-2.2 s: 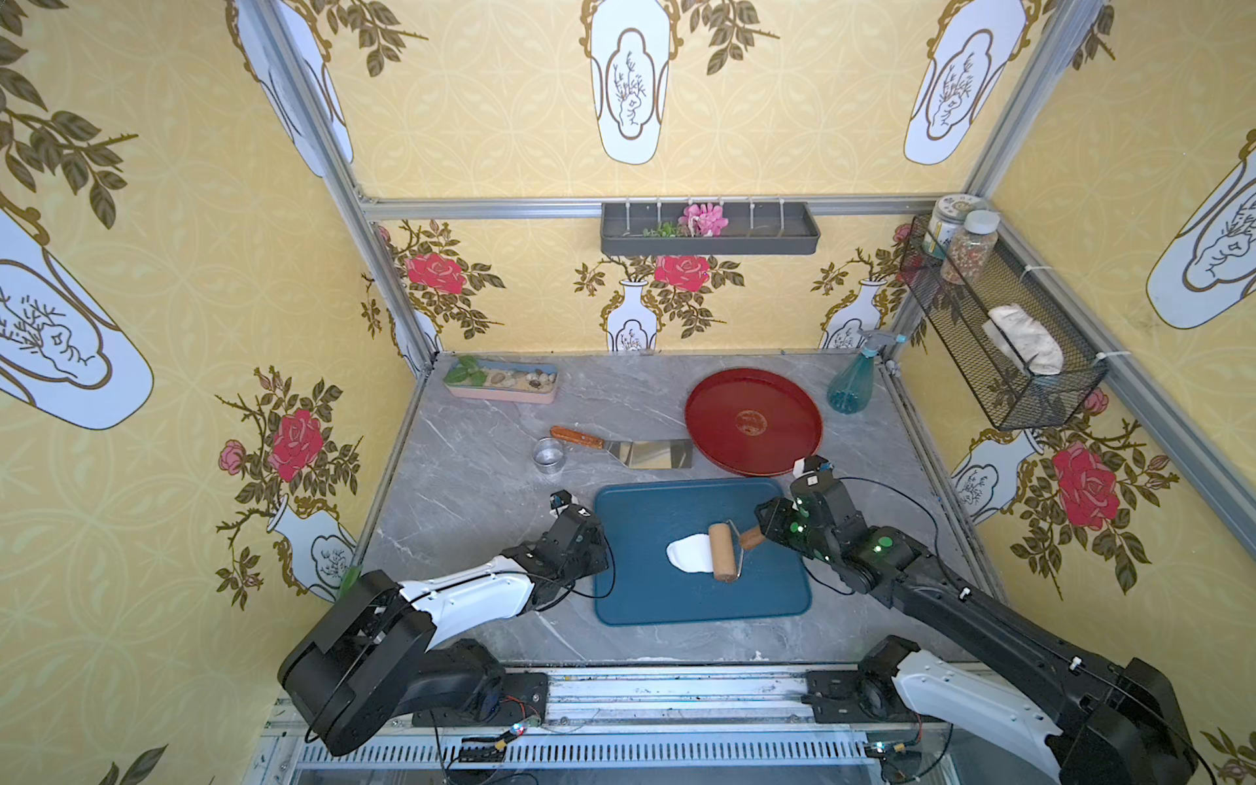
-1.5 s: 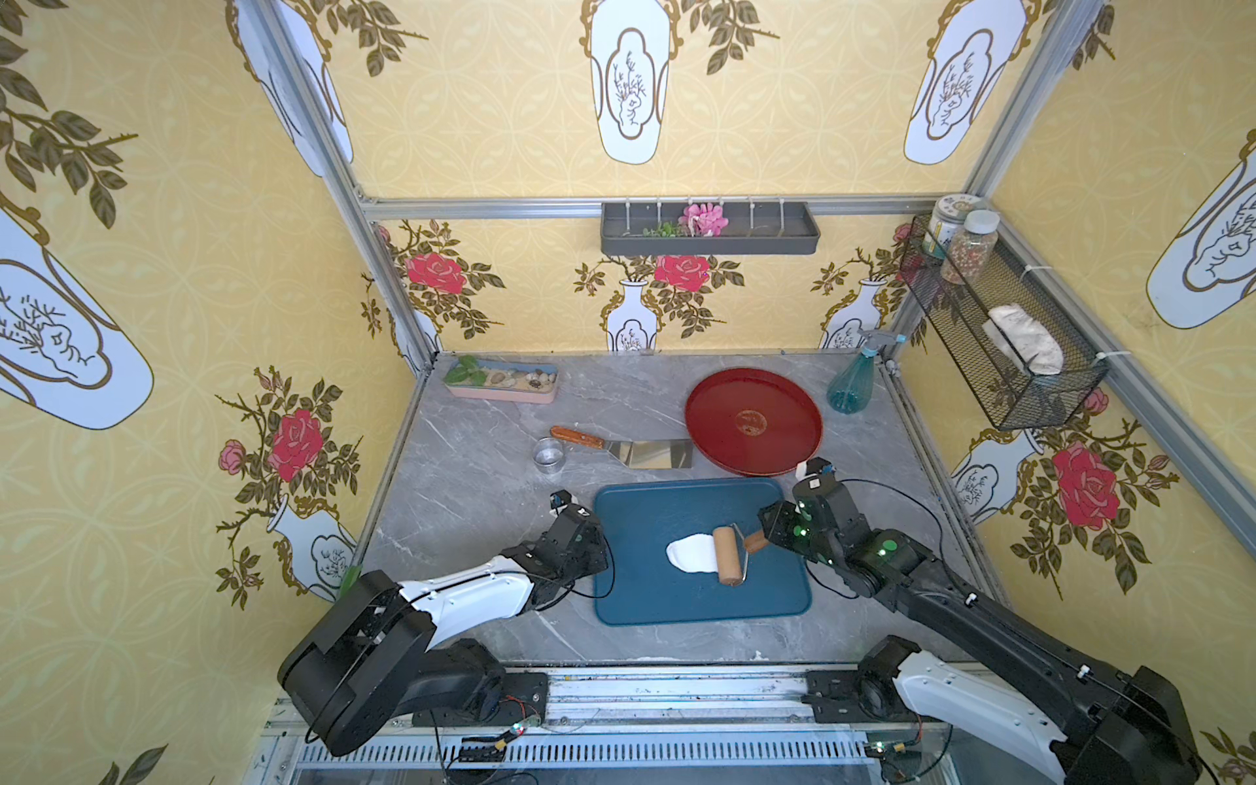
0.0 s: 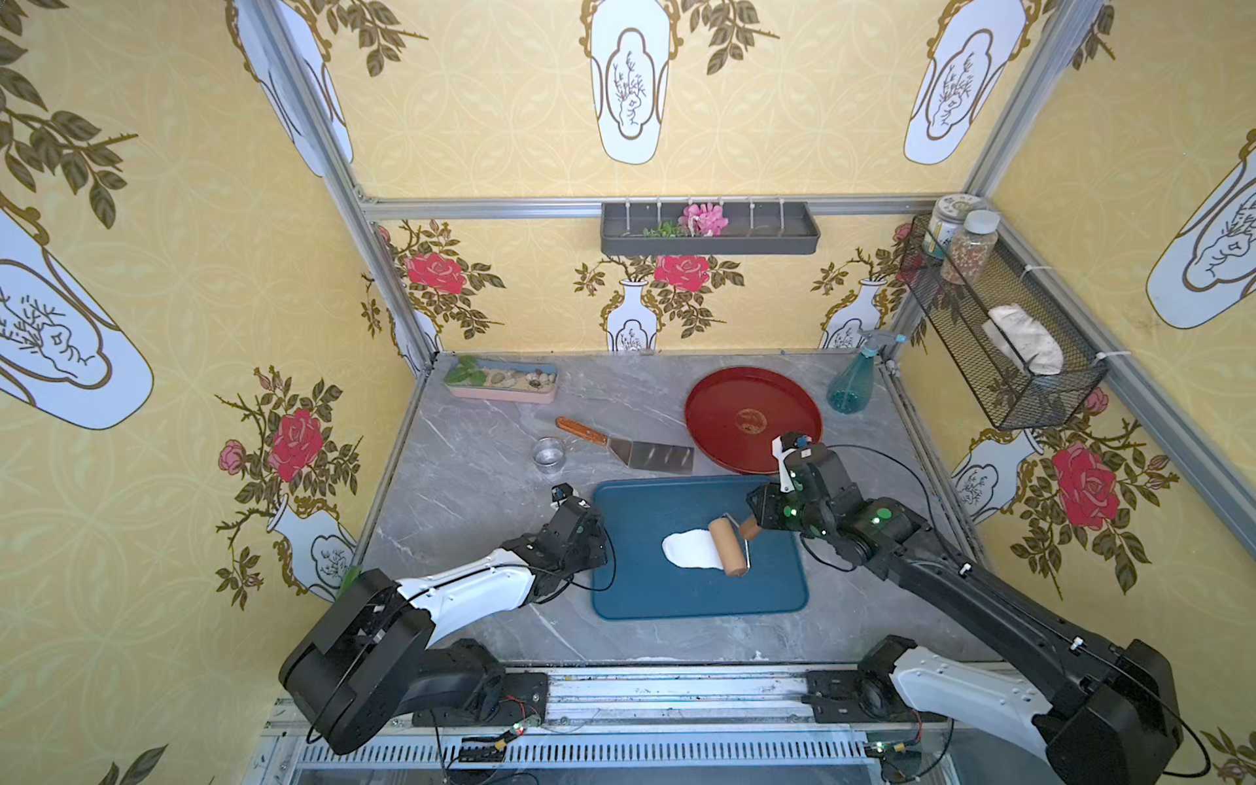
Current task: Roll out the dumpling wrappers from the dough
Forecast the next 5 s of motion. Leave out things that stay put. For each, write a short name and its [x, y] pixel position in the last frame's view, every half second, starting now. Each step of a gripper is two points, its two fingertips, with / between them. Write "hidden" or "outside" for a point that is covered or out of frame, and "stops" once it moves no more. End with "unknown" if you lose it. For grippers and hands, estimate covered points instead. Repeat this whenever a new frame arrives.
wooden dough roller: [738, 540] [713, 542] [687, 544] [669, 546] [682, 544] [704, 540] [681, 542] [675, 544] [695, 544] [692, 535] [698, 534]
robot's right gripper: [748, 497]/[761, 498] [713, 502]/[725, 500] [685, 491]/[697, 489] [664, 505]/[678, 504] [693, 503]/[707, 505] [729, 501]/[743, 505] [716, 498]/[730, 500] [674, 501]/[687, 503] [715, 503]/[728, 507] [712, 500]/[725, 503] [720, 490]/[732, 494]

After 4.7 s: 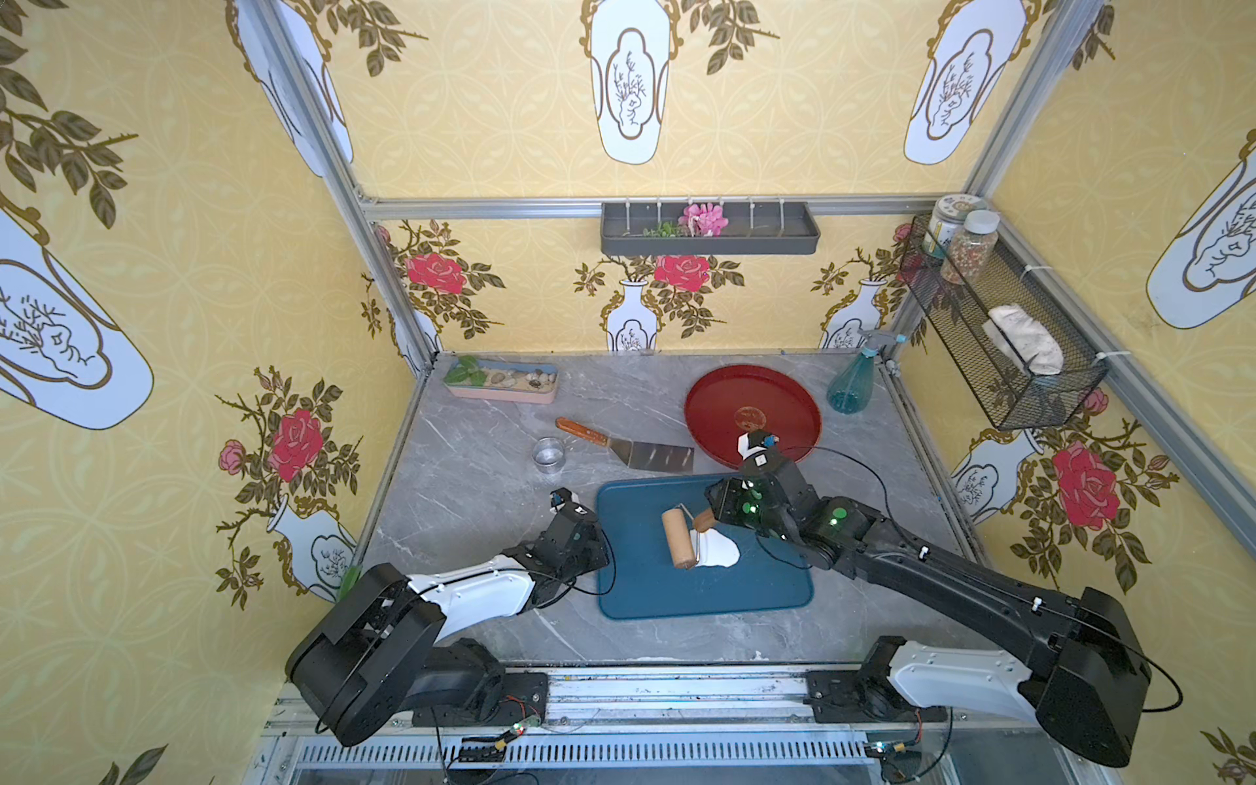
wooden dough roller: [689, 532] [703, 535] [716, 538] [724, 540] [722, 538] [716, 533] [708, 538] [725, 537] [741, 519] [746, 522] [754, 525]
robot's left gripper: [597, 546]/[598, 545] [597, 546]/[598, 545] [597, 545]/[598, 545] [597, 545]/[599, 545] [598, 544]/[599, 544] [598, 544]/[599, 544] [598, 544]/[599, 544] [597, 541]/[599, 541] [590, 538]/[604, 535] [594, 537]/[604, 535] [598, 514]/[600, 513]
robot's right gripper: [706, 490]/[719, 493] [727, 496]/[739, 500] [741, 501]/[754, 506] [740, 503]/[753, 507] [742, 501]/[756, 504] [722, 489]/[736, 490] [712, 498]/[726, 500] [733, 493]/[747, 494] [753, 478]/[768, 479] [758, 482]/[773, 483] [766, 486]/[780, 487]

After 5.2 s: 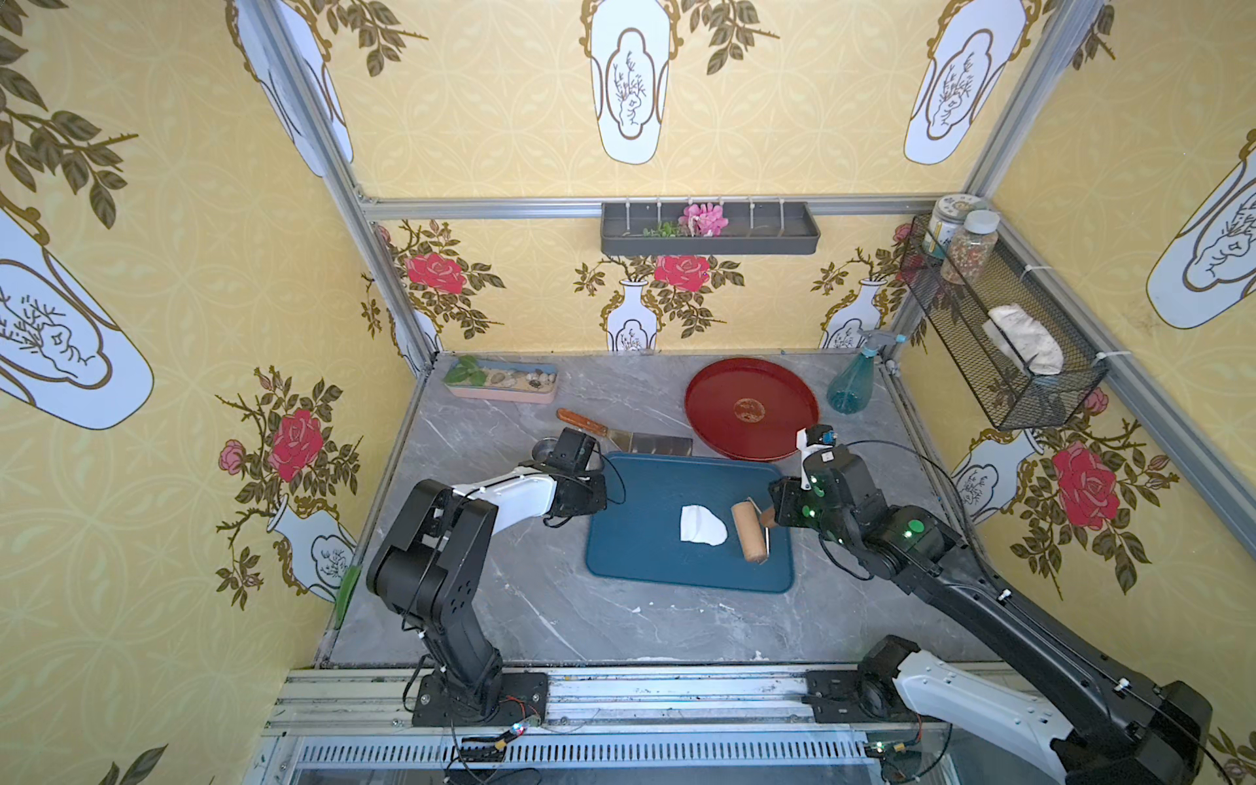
wooden dough roller: [757, 526] [758, 528] [754, 528] [755, 527] [756, 527] [757, 527] [755, 528] [746, 535] [731, 544] [722, 536] [700, 533]
blue tray: [691, 522] [685, 512] [687, 512] [687, 511] [686, 510] [692, 528] [699, 561] [691, 570] [693, 557] stops
white dough: [701, 524] [697, 516] [697, 516] [697, 515] [697, 514] [699, 532] [694, 565] [677, 574] [679, 561] stops
robot's left gripper: [594, 500]/[595, 500] [573, 494]/[594, 489] [582, 545]/[605, 531] [594, 571]/[621, 556] [598, 564]/[614, 555] [599, 564]/[606, 560] [589, 560]/[593, 558] [581, 527]/[582, 526] [602, 489]/[609, 486] [591, 517]/[610, 510] [610, 530]/[626, 525]
robot's right gripper: [770, 486]/[784, 487] [770, 489]/[784, 490] [769, 485]/[783, 487] [770, 486]/[784, 488] [771, 487]/[785, 488] [773, 487]/[787, 488] [774, 486]/[788, 488] [758, 493]/[772, 494] [743, 504]/[756, 504] [739, 493]/[753, 495] [710, 494]/[724, 495]

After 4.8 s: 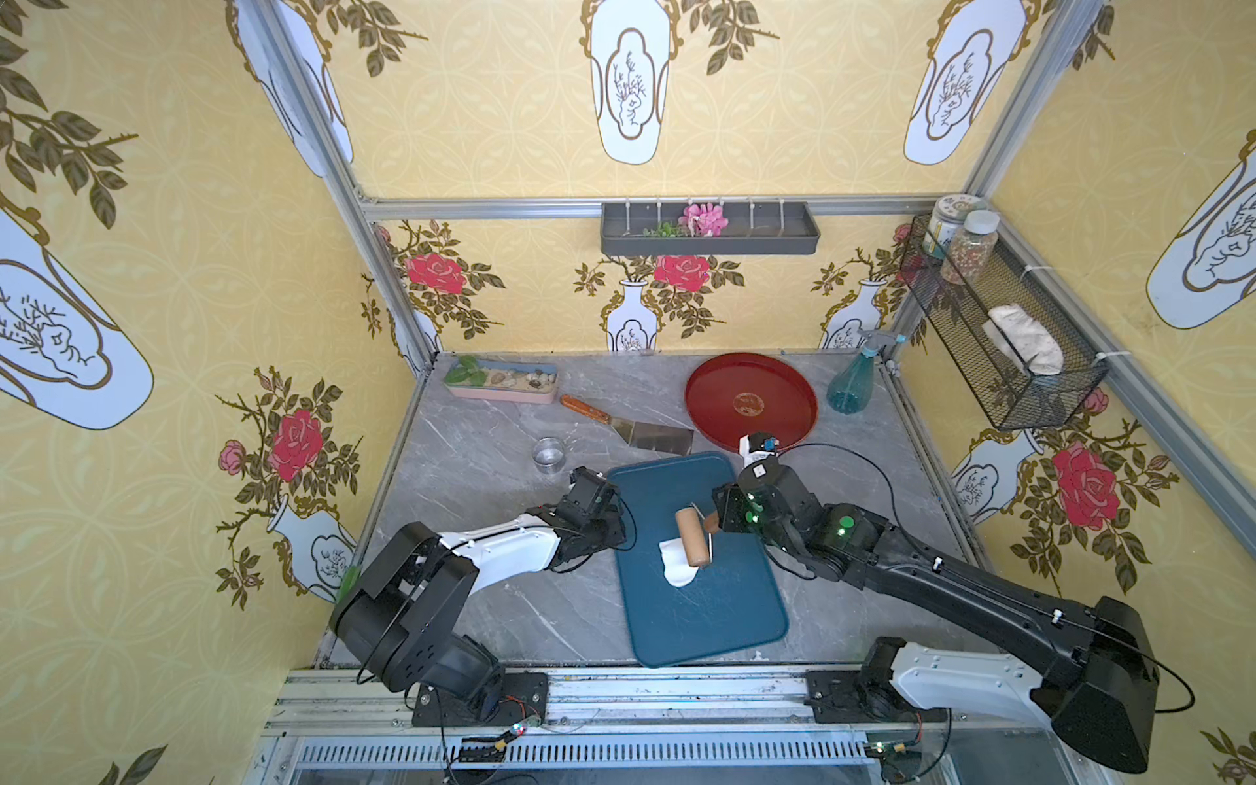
wooden dough roller: [701, 532] [699, 537] [695, 544] [695, 546] [705, 546] [719, 549] [701, 549] stops
robot's right gripper: [713, 492]/[727, 493] [713, 496]/[727, 499] [710, 506]/[724, 509] [706, 509]/[720, 512] [705, 505]/[719, 508] [733, 507]/[747, 510] [710, 504]/[724, 506] [706, 511]/[719, 514] [700, 513]/[714, 515] [693, 514]/[707, 516] [707, 506]/[721, 509]

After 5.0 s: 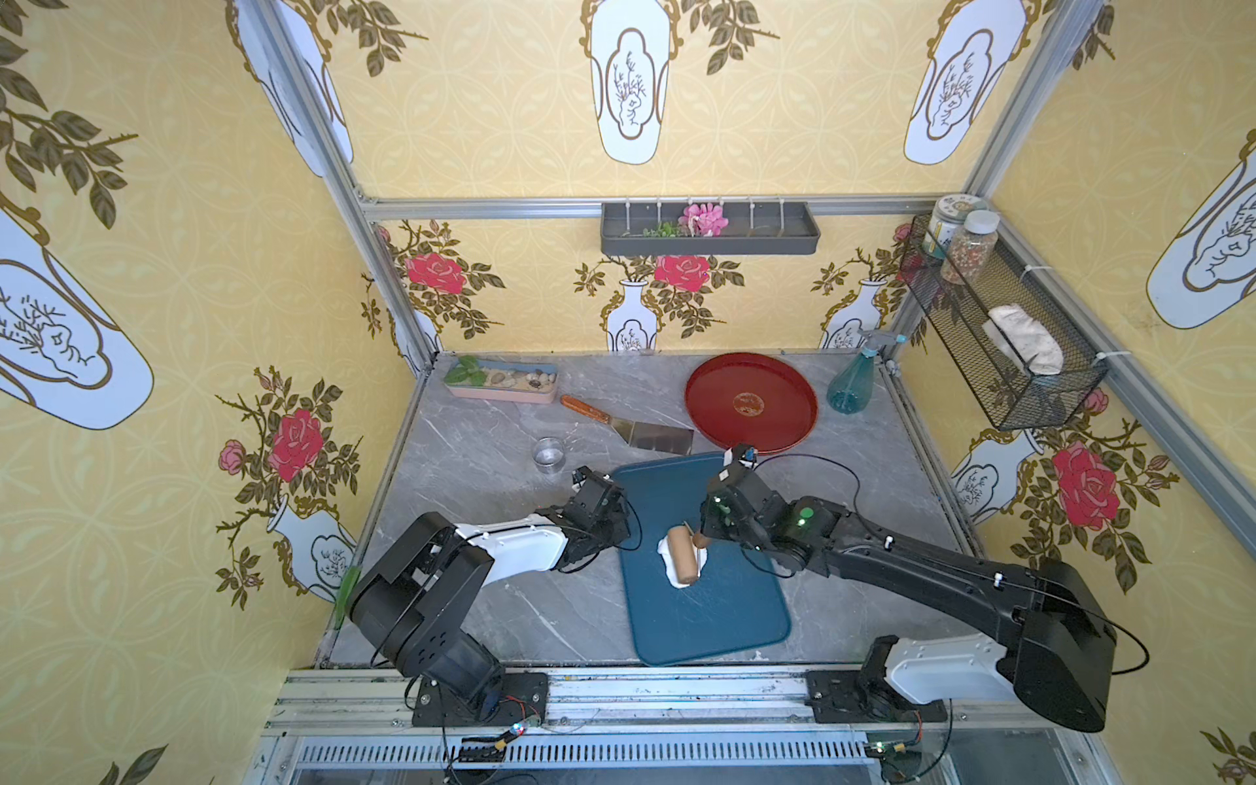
wooden dough roller: [691, 549] [709, 555] [691, 553] [686, 552] [679, 551] [669, 555] [663, 560] [687, 552] [698, 550] [709, 548] [724, 546]
robot's right gripper: [703, 507]/[717, 510] [718, 511]/[732, 514] [701, 510]/[715, 511] [693, 512]/[707, 513] [686, 511]/[699, 512] [677, 513]/[690, 514] [674, 519]/[687, 522] [710, 509]/[723, 513] [725, 508]/[737, 513] [731, 513]/[743, 518] [741, 513]/[754, 518]

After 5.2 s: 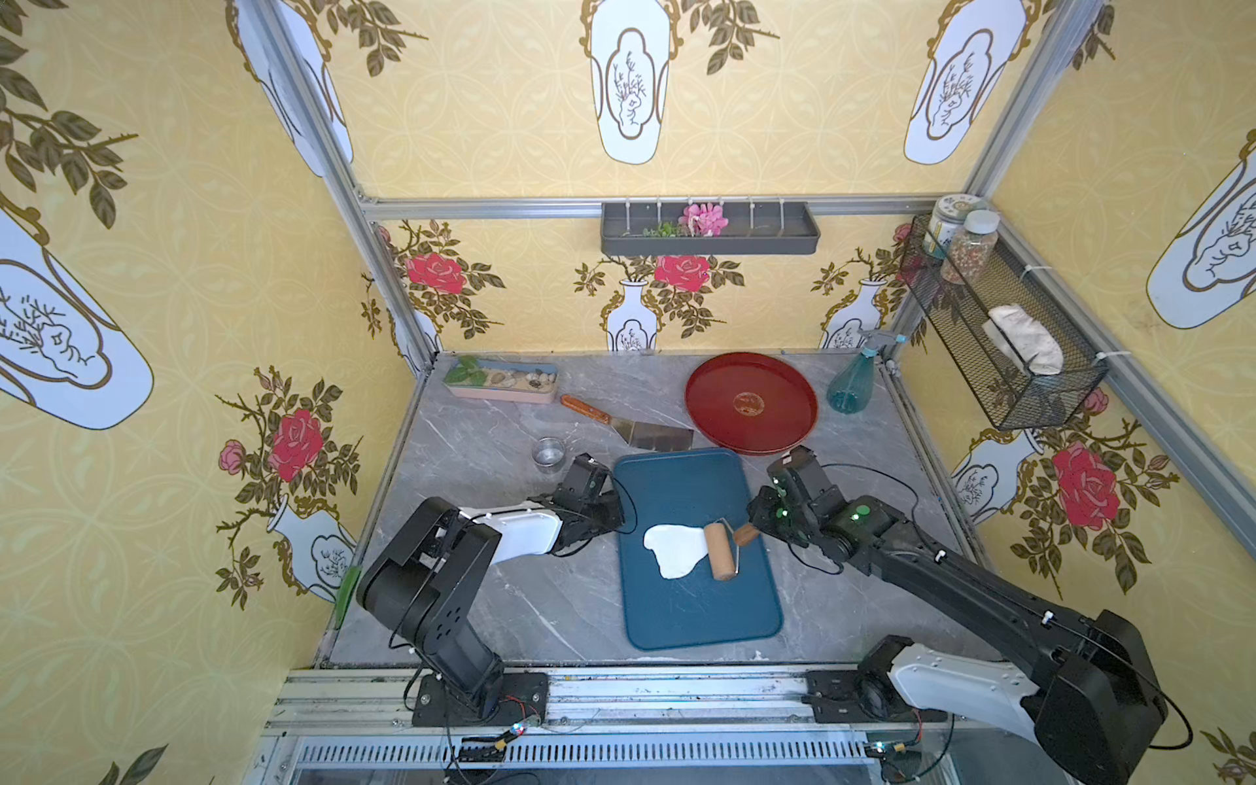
wooden dough roller: [730, 546] [740, 539] [701, 524] [677, 524] [690, 524] [719, 527] [691, 533] [663, 540] [666, 545] [668, 546] [677, 544]
robot's right gripper: [751, 511]/[764, 516] [773, 500]/[787, 505] [705, 484]/[718, 486] [681, 490]/[694, 494] [715, 491]/[725, 498] [757, 498]/[767, 506] [717, 495]/[729, 498] [677, 498]/[690, 501] [684, 505]/[697, 508] [676, 508]/[689, 512] [707, 502]/[720, 507]

